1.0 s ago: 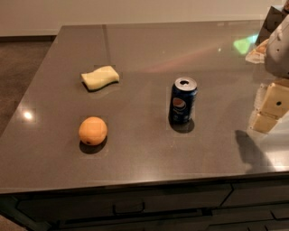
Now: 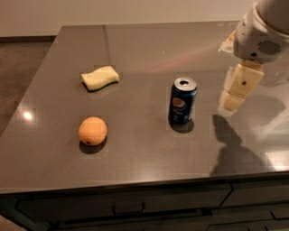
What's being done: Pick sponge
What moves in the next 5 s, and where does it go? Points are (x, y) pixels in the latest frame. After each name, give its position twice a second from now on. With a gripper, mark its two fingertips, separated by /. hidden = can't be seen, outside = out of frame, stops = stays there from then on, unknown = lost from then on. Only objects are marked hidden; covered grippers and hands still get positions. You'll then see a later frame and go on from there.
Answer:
robot gripper: (224, 114)/(220, 50) (192, 99)/(195, 44) (168, 92)/(175, 42) (148, 90)/(159, 43) (128, 88)/(142, 45) (125, 85)/(140, 45) (121, 83)/(137, 45) (118, 83)/(135, 47) (115, 86)/(133, 53) (109, 89)/(127, 59) (106, 90)/(123, 62)

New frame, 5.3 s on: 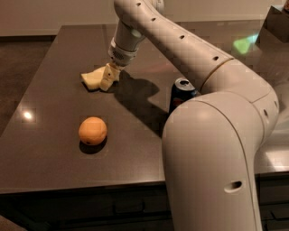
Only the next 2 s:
yellow sponge: (100, 78) (99, 76) (94, 73) (88, 69) (82, 65)
robot gripper: (103, 90)/(120, 65) (107, 84)/(116, 72) (105, 80)/(111, 74) (100, 76)/(106, 71) (96, 71)/(102, 66)

